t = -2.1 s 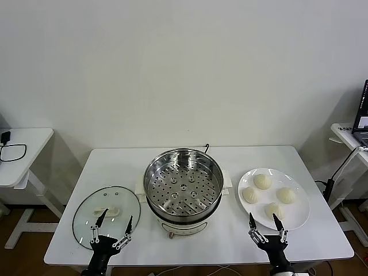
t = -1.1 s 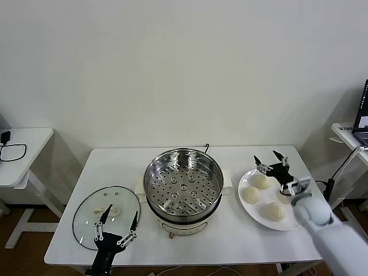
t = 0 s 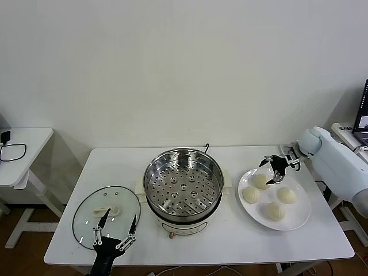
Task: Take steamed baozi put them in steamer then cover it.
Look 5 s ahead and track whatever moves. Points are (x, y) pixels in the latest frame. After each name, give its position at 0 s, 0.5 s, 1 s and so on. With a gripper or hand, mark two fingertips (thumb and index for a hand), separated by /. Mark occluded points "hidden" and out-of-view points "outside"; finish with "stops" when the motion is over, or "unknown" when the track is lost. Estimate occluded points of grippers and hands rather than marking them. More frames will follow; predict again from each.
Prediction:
white baozi: (263, 181) (263, 181) (262, 181) (234, 169) (207, 158) (191, 157) (185, 164) (179, 169) stops
robot's left gripper: (109, 209)/(136, 215) (107, 208)/(134, 214) (106, 207)/(133, 213) (106, 206)/(134, 211) (106, 206)/(134, 211) (104, 205)/(132, 210) (103, 204)/(131, 209) (102, 204)/(130, 208) (104, 202)/(132, 208) (107, 202)/(135, 207) (110, 202)/(137, 208)
robot's right gripper: (263, 168)/(270, 185) (263, 173)/(271, 190) (263, 171)/(270, 185) (238, 143)/(249, 156) (194, 144)/(211, 152) (177, 162)/(194, 165) (173, 167)/(191, 168) (173, 165)/(194, 168) (209, 147)/(228, 160) (248, 165)/(259, 184) (250, 181)/(259, 199)

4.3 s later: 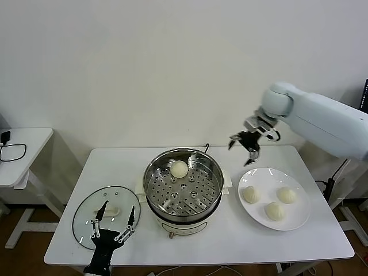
white baozi: (251, 194) (251, 194) (251, 194) (251, 194) (234, 176) (217, 157) (183, 173) (169, 182) (164, 187) stops
robot's right gripper: (239, 155)/(253, 173) (251, 176)/(260, 195) (250, 184)/(258, 202) (250, 186)/(257, 201) (248, 168)/(255, 183) (205, 152)/(216, 168) (175, 169)/(185, 184) (163, 177)/(172, 192) (160, 180)/(171, 197) (172, 166)/(184, 185) (237, 153)/(250, 172)

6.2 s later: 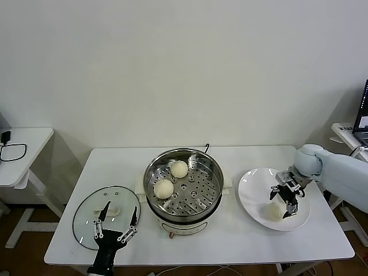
white baozi: (275, 211) (273, 204) (270, 197) (249, 181) (209, 165) (189, 188) (189, 199) (187, 204) stops
robot's right gripper: (273, 200)/(285, 219) (274, 203)/(284, 220) (272, 201)/(281, 216) (244, 161)/(256, 174) (194, 164)/(212, 170) (181, 190)/(199, 189) (181, 203)/(199, 199) (176, 204)/(200, 198) (191, 158)/(214, 167) (264, 150)/(276, 168) (288, 176)/(297, 195)

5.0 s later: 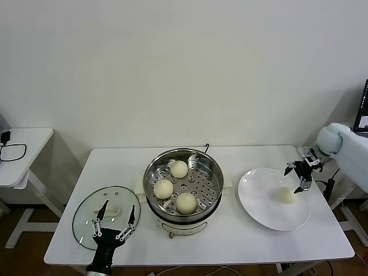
white baozi: (286, 195) (286, 195) (287, 195) (279, 182) (253, 165) (224, 170) (201, 175) (201, 177) (201, 179) stops
robot's left gripper: (107, 201)/(134, 205) (106, 201)/(133, 205) (105, 201)/(133, 205) (102, 195)/(130, 199) (103, 195)/(131, 199) (102, 195)/(130, 199) (101, 195)/(129, 199) (100, 195)/(128, 199) (99, 194)/(127, 198) (95, 191)/(123, 197) (94, 193)/(119, 202)
robot's right gripper: (288, 176)/(297, 195) (287, 184)/(294, 203) (287, 189)/(294, 204) (283, 177)/(289, 191) (240, 149)/(248, 164) (206, 159)/(216, 173) (198, 170)/(208, 183) (197, 172)/(209, 187) (189, 165)/(202, 183) (176, 119)/(173, 143) (224, 104)/(205, 117)

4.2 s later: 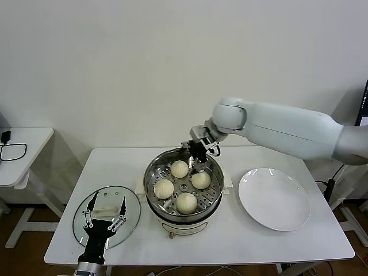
glass lid with white handle: (106, 218) (106, 218) (106, 218) (106, 218) (106, 218) (106, 218) (106, 218) (106, 218) (104, 217) (96, 204) (95, 176)
robot's left gripper: (97, 192)/(125, 197) (95, 191)/(122, 199) (95, 197)/(115, 208) (97, 206)/(108, 219) (98, 204)/(105, 217) (101, 199)/(107, 212) (102, 194)/(108, 207) (103, 192)/(109, 204) (105, 197)/(107, 202) (95, 191)/(96, 193) (86, 153)/(87, 154)
robot's right gripper: (180, 154)/(190, 174) (190, 102)/(178, 123) (246, 118)/(224, 126) (273, 153)/(251, 155) (271, 171)/(250, 172) (268, 177)/(247, 179) (267, 180)/(246, 182) (267, 183)/(245, 185) (266, 185)/(244, 187) (264, 184)/(243, 186) (267, 180)/(245, 182)

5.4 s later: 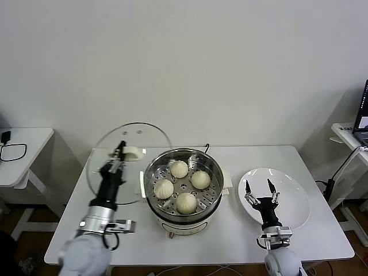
glass lid with white handle: (129, 163) (164, 172) (177, 177) (181, 179) (183, 180) stops
human hand: outside outside outside (26, 240)/(31, 239) (24, 236)/(29, 234) (19, 249)/(24, 245) (14, 250)/(18, 247) (17, 253)/(22, 250) (18, 254)/(23, 251) (20, 254)/(24, 251) (24, 255)/(28, 252)
robot's left gripper: (119, 140)/(121, 142) (163, 147)/(165, 149) (176, 151)/(176, 153) (181, 153)/(181, 156) (183, 156)/(183, 158) (183, 157)/(183, 160) (184, 158)/(184, 161) (183, 159)/(184, 161) (181, 155)/(182, 166) (172, 162)/(178, 180) (138, 155)/(159, 171)

